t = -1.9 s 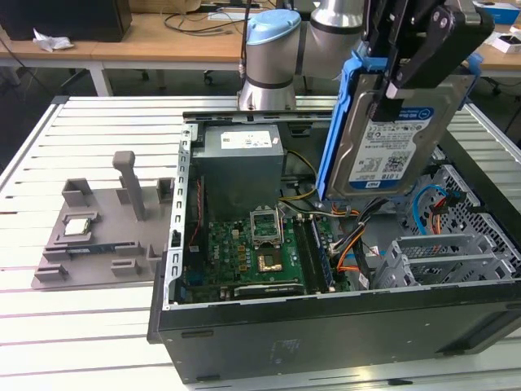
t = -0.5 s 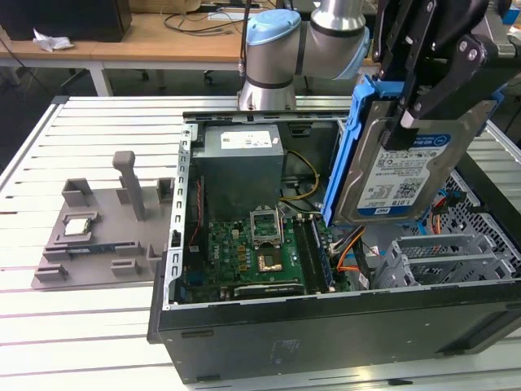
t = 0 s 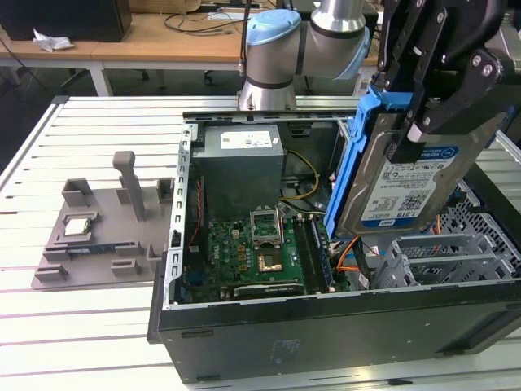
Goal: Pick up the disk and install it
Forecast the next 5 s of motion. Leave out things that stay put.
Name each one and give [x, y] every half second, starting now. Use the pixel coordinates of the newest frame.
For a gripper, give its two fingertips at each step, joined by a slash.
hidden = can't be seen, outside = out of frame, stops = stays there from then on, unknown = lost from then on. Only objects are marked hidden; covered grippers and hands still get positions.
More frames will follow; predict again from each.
hard disk in blue caddy: [416, 164] [421, 175] [427, 188] [432, 186] [437, 183] [442, 180] [448, 179] [457, 182] [466, 185] [475, 187] [480, 191]
gripper: [391, 141]/[403, 162] [396, 152]/[409, 174] [402, 164]/[416, 188] [398, 156]/[411, 180] [399, 156]/[411, 180] [413, 156]/[426, 180] [435, 156]/[450, 180] [458, 155]/[474, 179] [476, 155]/[493, 179] [485, 157]/[503, 181] [484, 168]/[501, 191]

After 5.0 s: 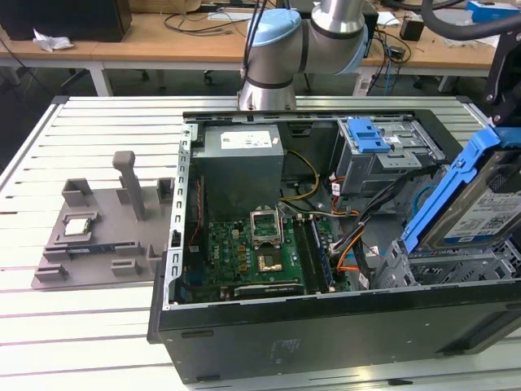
hard disk in blue caddy: [480, 191] [480, 187] [482, 188] [483, 189] [483, 189] [478, 196] [471, 207] [464, 218] [457, 229] [452, 236] [451, 238]
gripper: [484, 168]/[501, 191] [481, 166]/[497, 188] [484, 166]/[500, 188] [484, 166]/[500, 188] [484, 166]/[500, 188] [484, 168]/[499, 189] [471, 185]/[486, 206] [456, 205]/[469, 225] [450, 213]/[461, 234] [445, 220]/[456, 240] [445, 220]/[456, 240]

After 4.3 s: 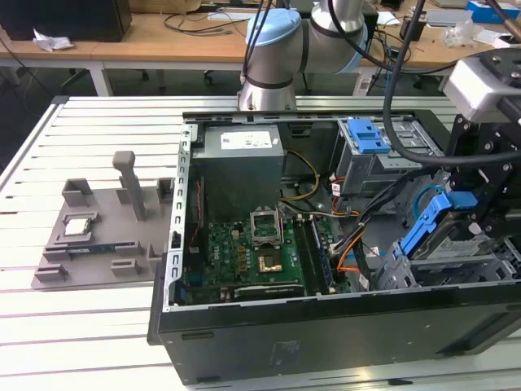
hard disk in blue caddy: [453, 235] [451, 237] [450, 238] [449, 240] [447, 242] [444, 247] [440, 252] [437, 257] [434, 261] stops
gripper: [446, 218]/[458, 238] [445, 220]/[456, 240] [443, 217]/[458, 243] [443, 217]/[458, 243] [449, 209]/[464, 235] [455, 196]/[471, 222] [454, 194]/[466, 214] [456, 198]/[456, 199] [455, 198]/[456, 198] [456, 198]/[457, 198] [469, 196]/[470, 197]

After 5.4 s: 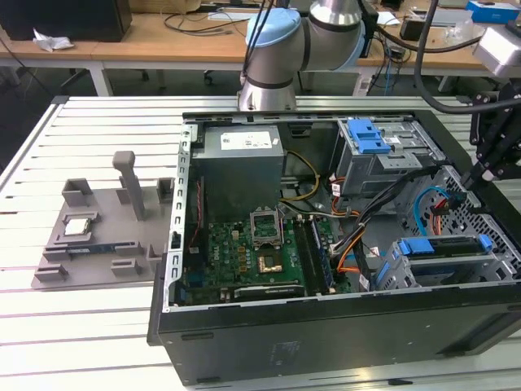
gripper: [472, 192]/[472, 193] [466, 191]/[466, 192] [464, 194]/[464, 194] [460, 188]/[468, 200] [456, 190]/[464, 202] [458, 197]/[466, 209] [457, 199]/[466, 211] [460, 196]/[469, 207] [458, 190]/[467, 201] [457, 191]/[466, 201] [455, 194]/[464, 204]

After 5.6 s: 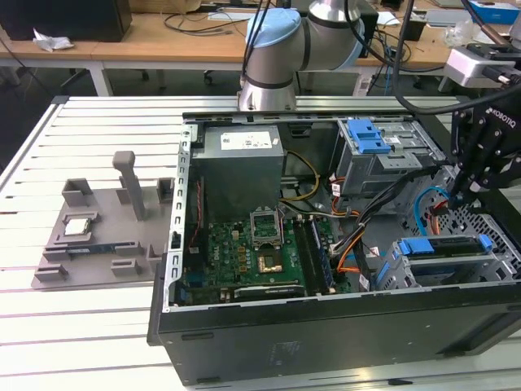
red and orange power cable with black plug: [437, 215] [436, 213] [436, 213] [440, 218] [445, 224] [446, 226] stops
gripper: [456, 195]/[464, 205] [458, 198]/[461, 201] [459, 199]/[462, 202] [463, 209]/[466, 213] [468, 222]/[472, 226] [468, 228]/[471, 231] [467, 232]/[470, 236] [465, 232]/[469, 236] [464, 232]/[467, 236] [462, 235]/[465, 239] [461, 236]/[464, 240]

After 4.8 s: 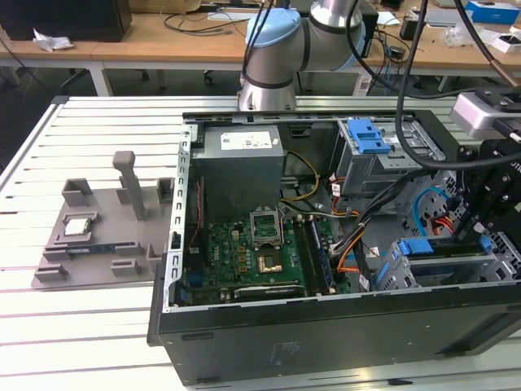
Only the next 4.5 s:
gripper: [461, 236]/[464, 240] [459, 235]/[464, 241] [461, 227]/[470, 240] [469, 217]/[478, 229] [479, 216]/[479, 216] [480, 213]/[481, 214] [480, 213]/[481, 214] [474, 204]/[488, 222] [458, 192]/[474, 211] [446, 195]/[461, 214]

